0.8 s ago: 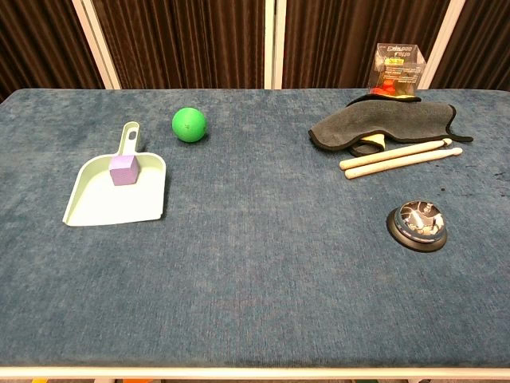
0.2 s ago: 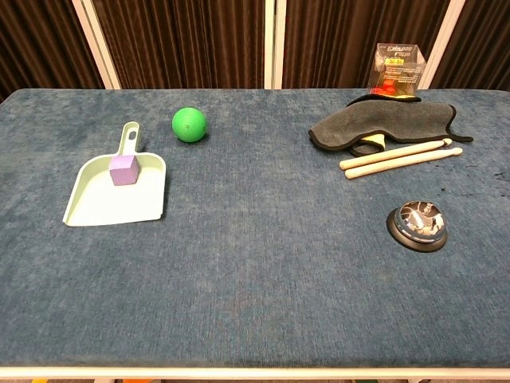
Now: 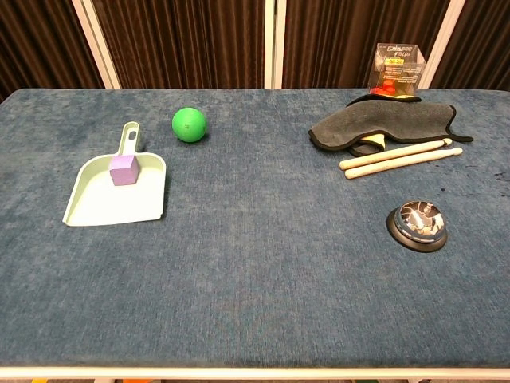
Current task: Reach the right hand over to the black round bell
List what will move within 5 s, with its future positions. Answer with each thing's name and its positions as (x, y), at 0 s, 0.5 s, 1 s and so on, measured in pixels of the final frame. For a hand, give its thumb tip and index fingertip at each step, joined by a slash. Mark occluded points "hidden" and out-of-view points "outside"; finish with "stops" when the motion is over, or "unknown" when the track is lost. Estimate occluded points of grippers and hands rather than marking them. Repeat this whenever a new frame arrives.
right robot hand: outside outside outside (500, 231)/(447, 198) (487, 232)/(434, 199) (479, 235)/(427, 201) (477, 237)/(425, 202) (479, 229)/(427, 196) (480, 232)/(429, 198) (483, 221)/(432, 186) (485, 209)/(435, 172)

